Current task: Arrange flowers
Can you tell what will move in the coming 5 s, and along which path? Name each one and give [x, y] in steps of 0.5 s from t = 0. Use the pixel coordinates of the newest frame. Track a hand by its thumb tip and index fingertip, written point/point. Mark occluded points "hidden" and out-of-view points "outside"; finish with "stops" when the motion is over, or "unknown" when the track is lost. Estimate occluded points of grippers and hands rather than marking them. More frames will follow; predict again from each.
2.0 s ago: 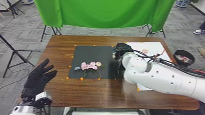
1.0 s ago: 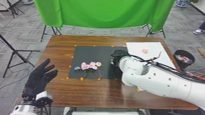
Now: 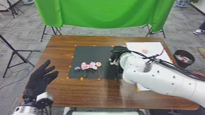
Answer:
peach-pink flower head: [145, 51] [145, 51] [145, 51] [146, 52] [148, 56] [149, 59] hidden hidden hidden [146, 58] hidden
left robot hand: [49, 61]/[54, 67] [50, 60]/[55, 67] [50, 60]/[55, 66] [50, 60]/[56, 66] [51, 60]/[56, 66] [51, 60]/[57, 66] [52, 60]/[57, 66] stops
right robot hand: [115, 62]/[111, 61] [126, 58]/[122, 58] [137, 54]/[133, 55] [144, 52]/[140, 54] [147, 54]/[143, 57] [149, 57]/[145, 57] [151, 57]/[147, 56] [140, 53]/[136, 53] [146, 58]/[143, 60] [148, 59]/[145, 60] [147, 60]/[144, 62]

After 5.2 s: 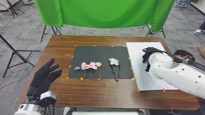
peach-pink flower head: hidden hidden hidden [136, 60] [133, 65] [130, 70] hidden [126, 71] stops
left robot hand: [53, 59]/[58, 66] [53, 60]/[58, 66] [52, 60]/[57, 66] [51, 60]/[56, 66] [51, 60]/[56, 67] [51, 60]/[56, 67] [51, 60]/[56, 67] [52, 61]/[56, 67] [46, 61]/[52, 67] [40, 60]/[47, 67] [35, 60]/[43, 67]
right robot hand: [147, 61]/[143, 62] [143, 61]/[140, 61] [140, 60]/[136, 60] [137, 60]/[132, 59] [134, 65]/[130, 64] [131, 69]/[127, 70] [125, 74]/[121, 74] [127, 73]/[122, 70] [137, 61]/[132, 62] [147, 49]/[143, 54] [155, 39]/[152, 47]

